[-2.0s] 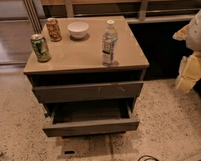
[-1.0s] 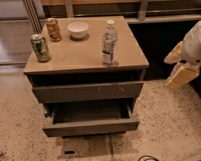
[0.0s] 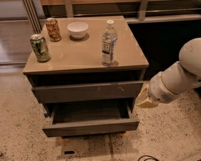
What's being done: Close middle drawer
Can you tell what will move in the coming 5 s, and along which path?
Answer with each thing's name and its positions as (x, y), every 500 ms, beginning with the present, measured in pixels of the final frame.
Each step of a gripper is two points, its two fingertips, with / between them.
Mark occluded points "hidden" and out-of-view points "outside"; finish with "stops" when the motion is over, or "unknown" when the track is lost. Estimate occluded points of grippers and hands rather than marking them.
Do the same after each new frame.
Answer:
robot gripper: (135, 102)/(136, 105) (135, 106)/(136, 109) (129, 116)/(130, 119) (122, 128)/(123, 130) (117, 135)/(118, 137) (117, 135)/(118, 137) (115, 134)/(115, 136) (112, 132)/(112, 134) (111, 132)/(112, 134) (110, 130)/(111, 132) (109, 126)/(110, 128)

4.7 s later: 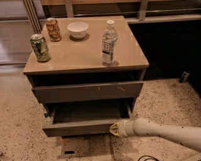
dark gray wooden drawer: (91, 118) (91, 115) (90, 112) (90, 109) stops
robot gripper: (110, 129)/(111, 131) (109, 125)/(109, 127) (107, 120)/(108, 122) (106, 116)/(107, 118) (106, 115)/(107, 117) (107, 114)/(107, 116) (107, 114)/(107, 116) (107, 114)/(107, 116) (106, 115)/(106, 117) (108, 117)/(109, 119) (109, 119)/(110, 121)

